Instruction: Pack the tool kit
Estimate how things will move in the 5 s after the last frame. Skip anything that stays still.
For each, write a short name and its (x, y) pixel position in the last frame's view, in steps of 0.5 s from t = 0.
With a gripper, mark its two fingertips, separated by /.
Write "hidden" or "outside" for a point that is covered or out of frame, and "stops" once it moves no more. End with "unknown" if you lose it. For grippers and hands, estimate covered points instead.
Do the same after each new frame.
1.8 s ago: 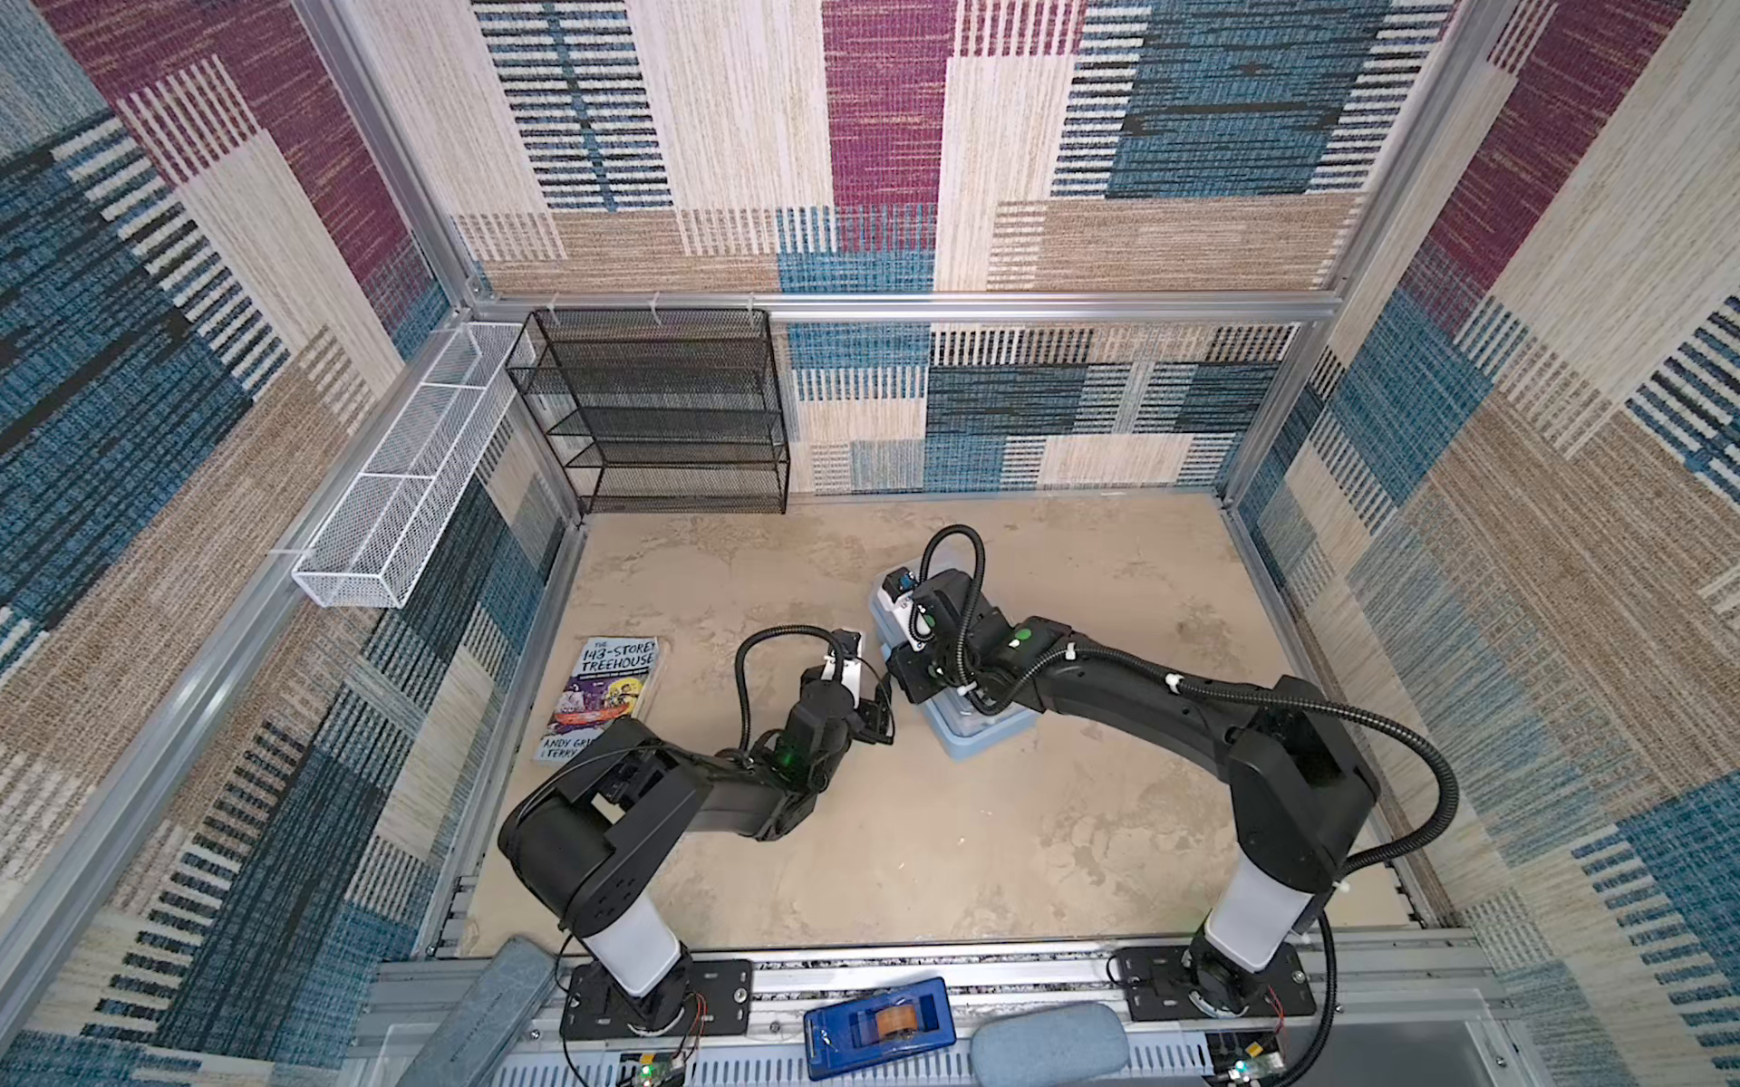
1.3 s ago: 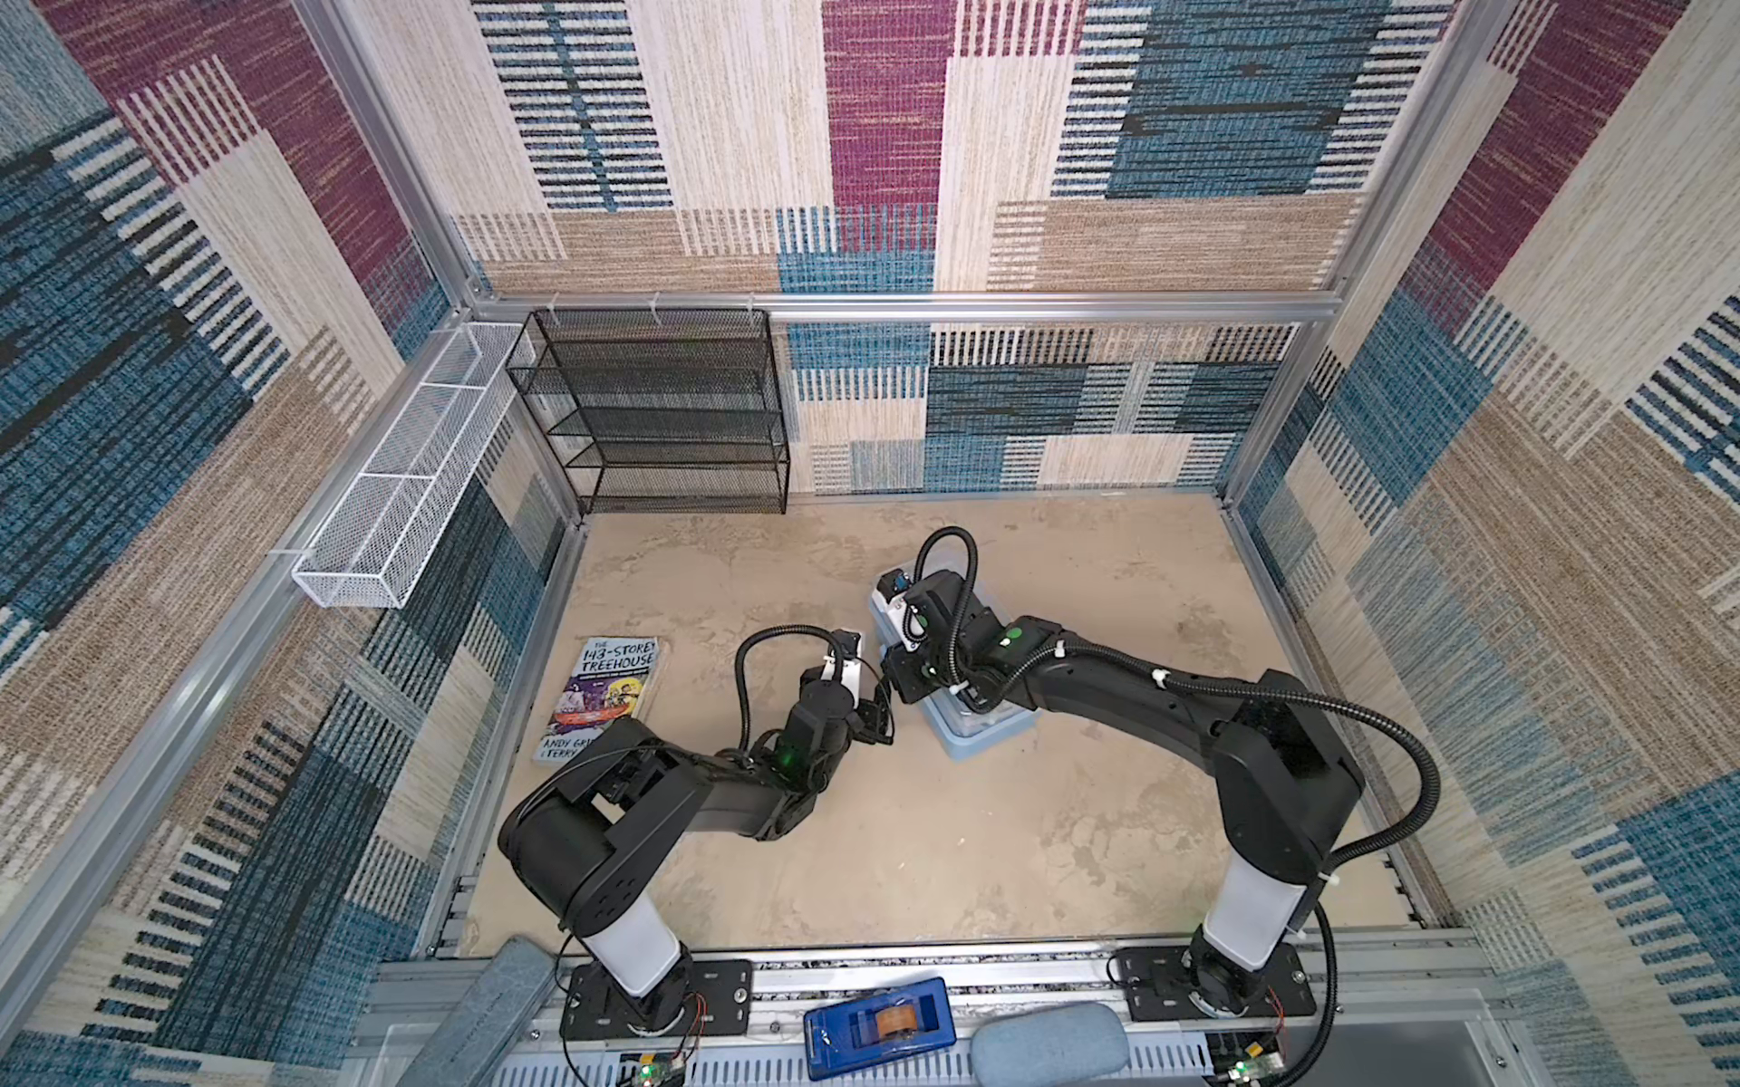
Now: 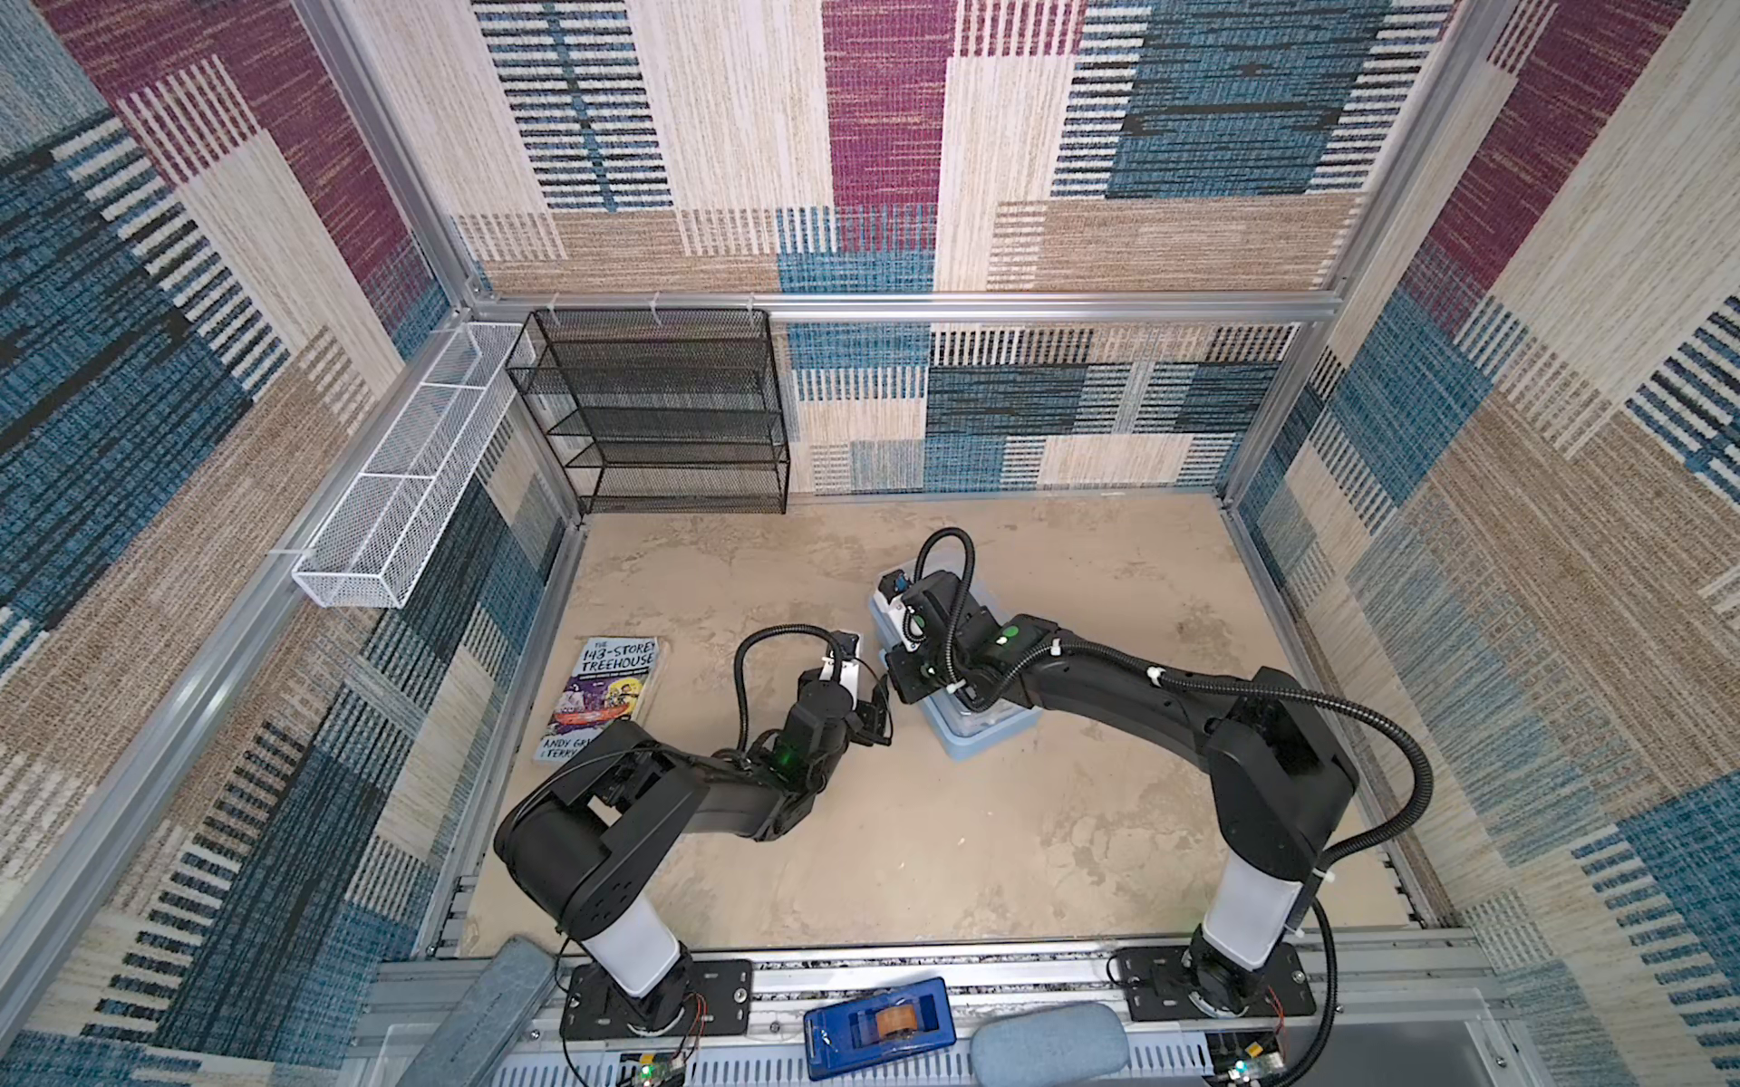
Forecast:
robot's right gripper: (893, 666)/(899, 663) (896, 666)/(898, 665) (894, 667)/(896, 666) (894, 663)/(903, 659) (900, 661)/(904, 659) (902, 660)/(904, 659) (904, 660)/(907, 658) (903, 661)/(906, 660) (902, 661)/(905, 660) (909, 658)/(913, 656) (942, 635)/(951, 632)

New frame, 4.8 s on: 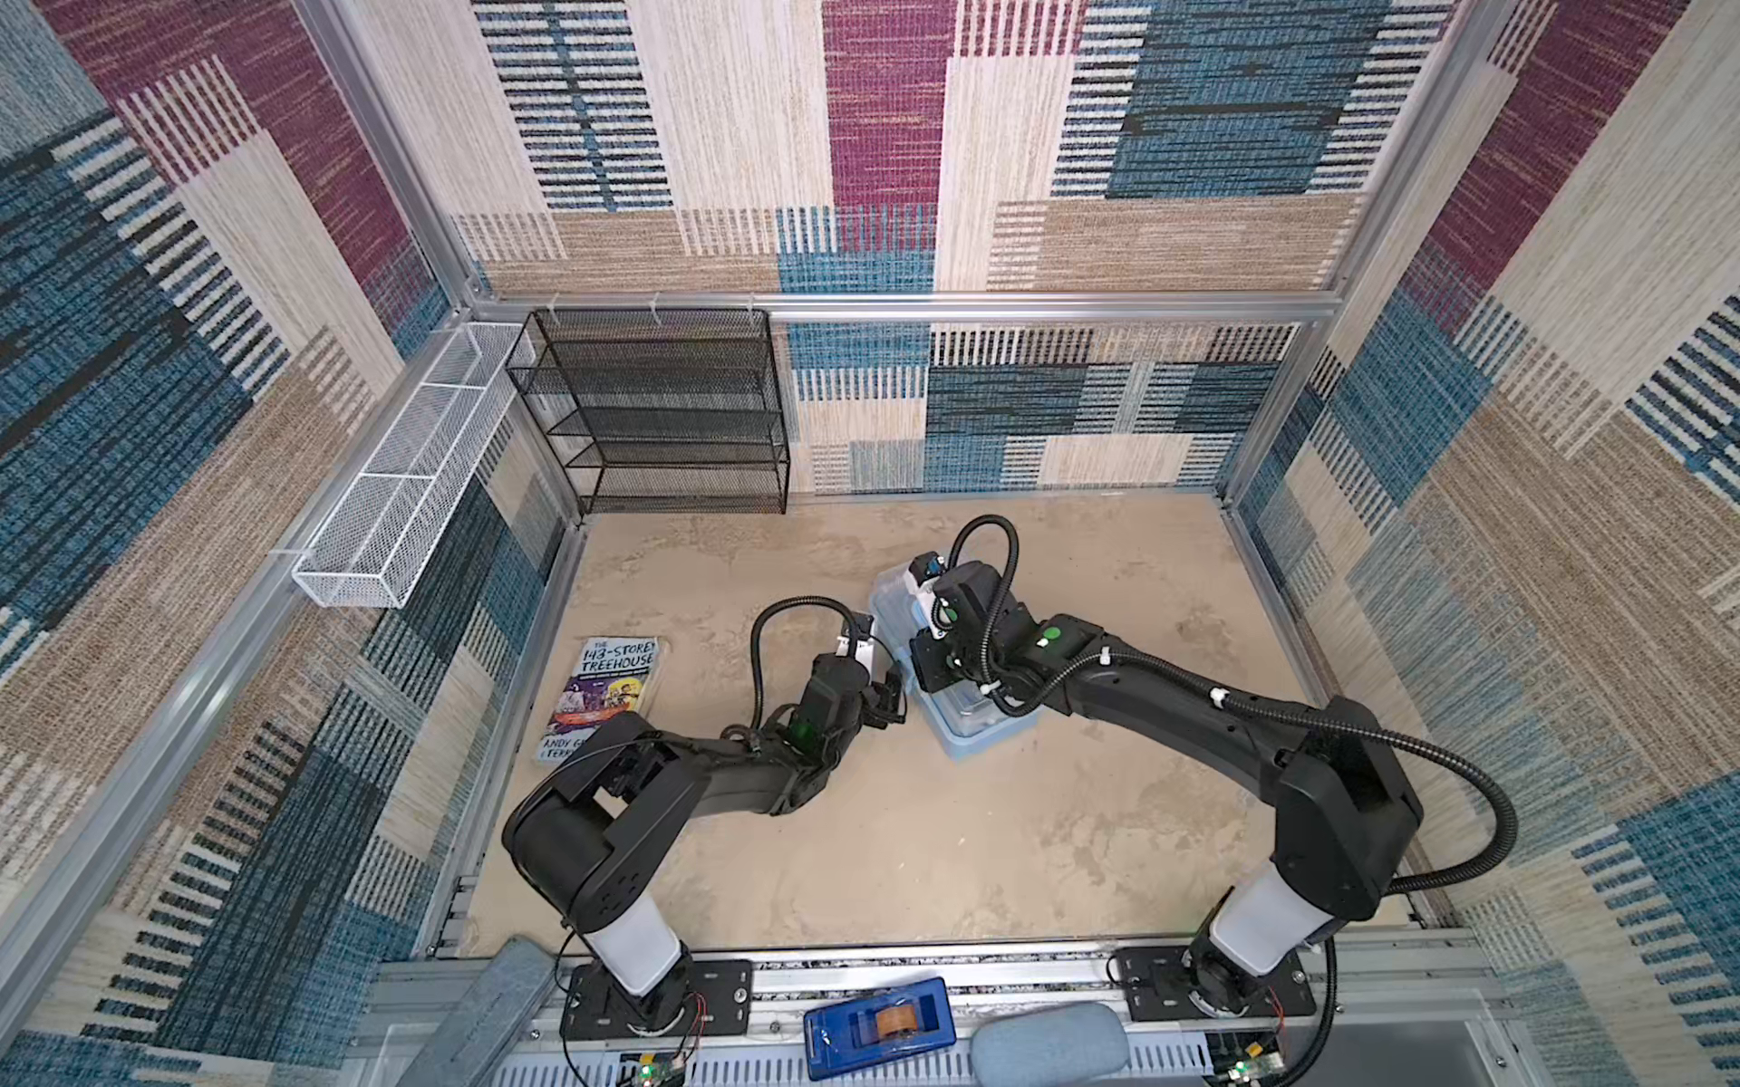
robot's left gripper: (853, 654)/(899, 666) (853, 656)/(898, 667) (855, 658)/(899, 668) (857, 660)/(899, 669) (859, 666)/(900, 674) (860, 668)/(902, 676) (845, 662)/(897, 671) (816, 669)/(881, 677) (794, 668)/(860, 673) (751, 663)/(822, 664) (648, 675)/(721, 667)
robot's right gripper: (914, 647)/(919, 645) (983, 624)/(1009, 618) (971, 633)/(1014, 619) (975, 623)/(1007, 613) (980, 622)/(1005, 614) (972, 625)/(1003, 614) (976, 629)/(1034, 613) (1046, 627)/(1119, 616) (1134, 648)/(1210, 657) (1124, 635)/(1195, 638) (1120, 633)/(1191, 635)

